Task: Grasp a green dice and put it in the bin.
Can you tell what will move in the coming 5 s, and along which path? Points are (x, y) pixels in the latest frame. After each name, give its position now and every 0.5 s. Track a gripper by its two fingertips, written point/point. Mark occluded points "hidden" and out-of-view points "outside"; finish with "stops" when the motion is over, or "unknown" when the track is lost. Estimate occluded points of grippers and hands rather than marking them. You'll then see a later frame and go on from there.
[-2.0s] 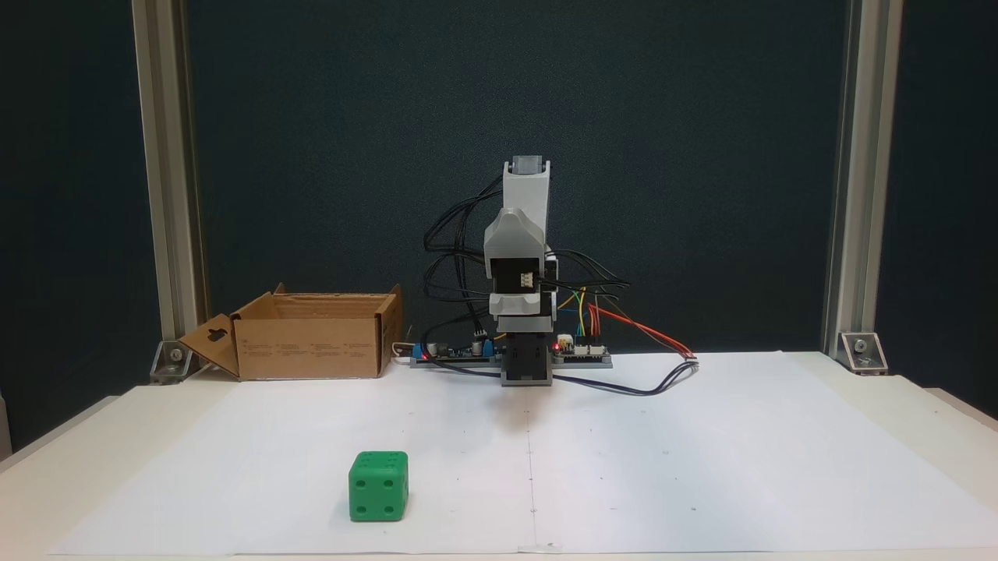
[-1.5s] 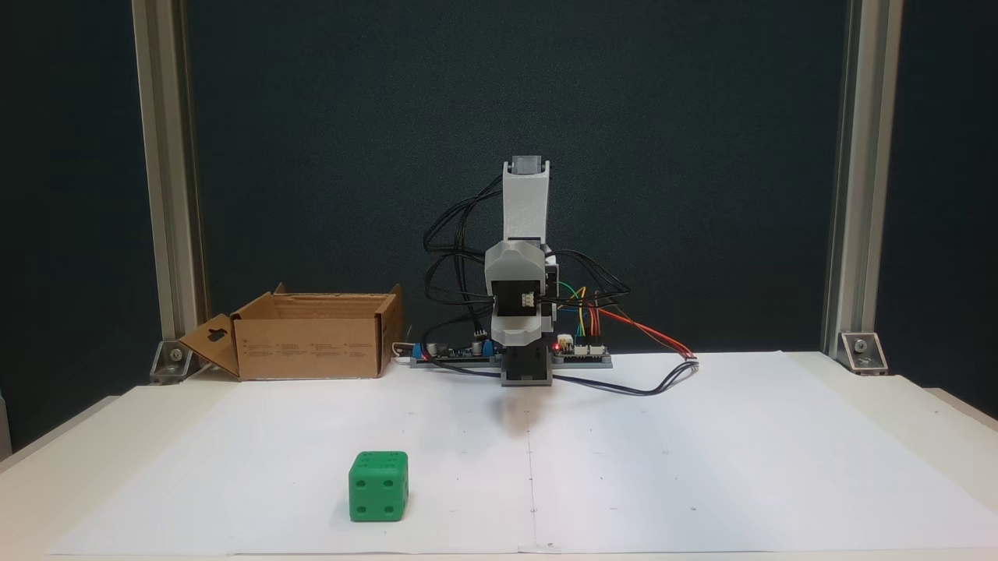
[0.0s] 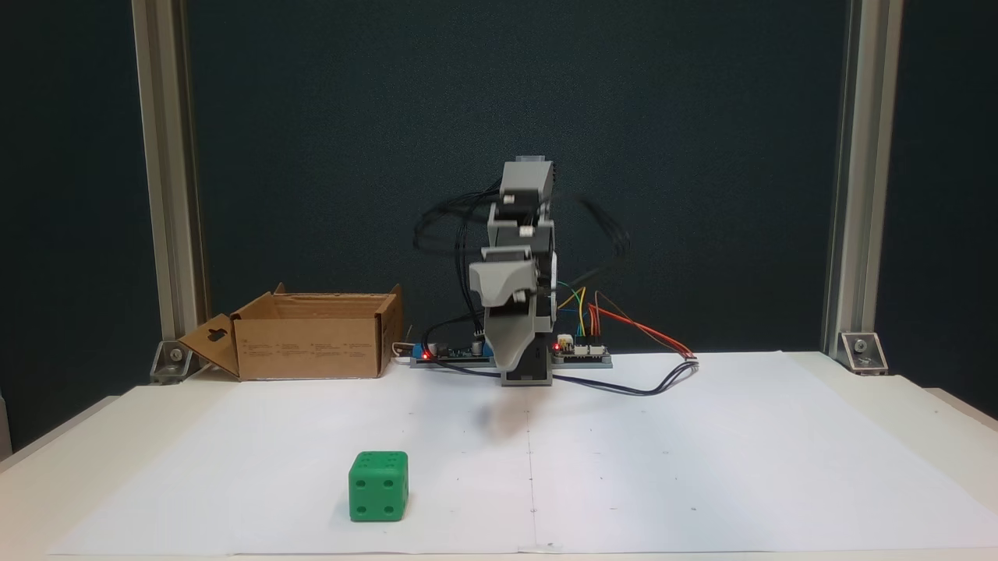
gripper: (499, 301)/(511, 349) (468, 310)/(494, 325) (399, 297)/(441, 304) (405, 295)/(425, 295) (375, 324)/(400, 320) (368, 404)/(394, 381) (362, 426)/(387, 402) (350, 446)/(377, 420) (348, 477)/(375, 446) (343, 498)/(371, 466) (342, 514)/(371, 479)

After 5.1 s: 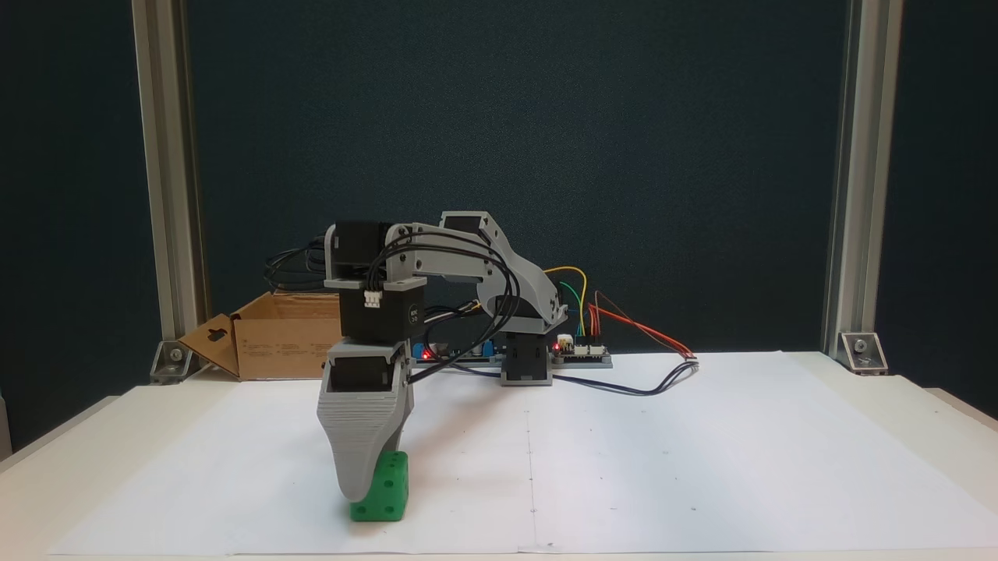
green dice: (379, 486) (379, 486) (379, 486) (379, 486) (382, 481) (379, 480) (402, 406) (381, 309) (355, 265) (329, 275) (313, 287)
gripper: (343, 515)/(372, 480) (350, 529)/(377, 491) (349, 542)/(376, 502) (351, 542)/(376, 505) (358, 533)/(372, 513) (355, 532)/(369, 512) (395, 463)/(407, 448) (338, 305)/(358, 313) (318, 267)/(344, 276) (302, 271)/(326, 280) (292, 284)/(313, 293)

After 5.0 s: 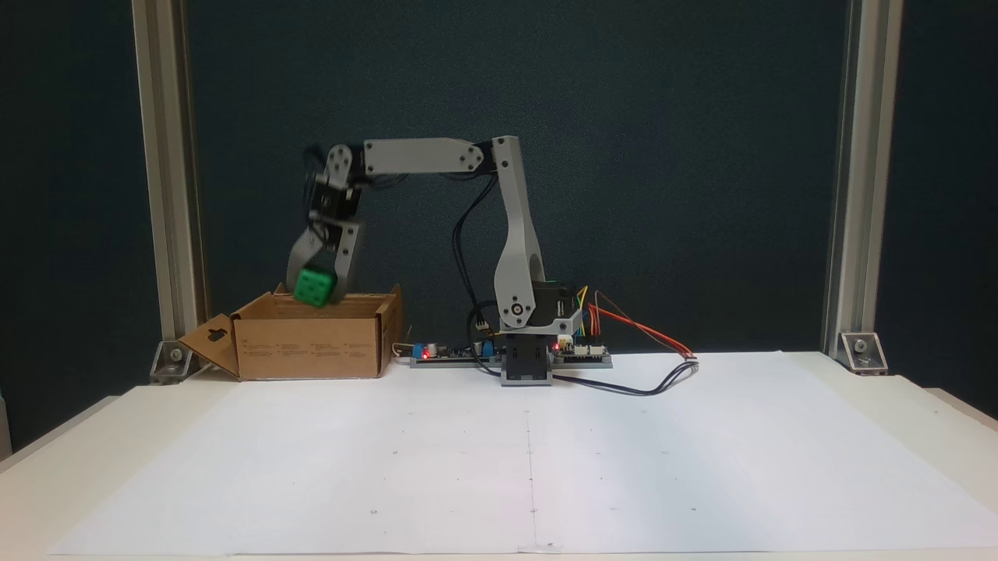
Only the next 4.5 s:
gripper: (292, 284)/(313, 293) (262, 282)/(306, 299) (245, 200)/(298, 245) (501, 261)/(512, 309) (525, 191)/(531, 265) (525, 196)/(531, 270) (526, 246)/(532, 315) (526, 243)/(532, 310) stops

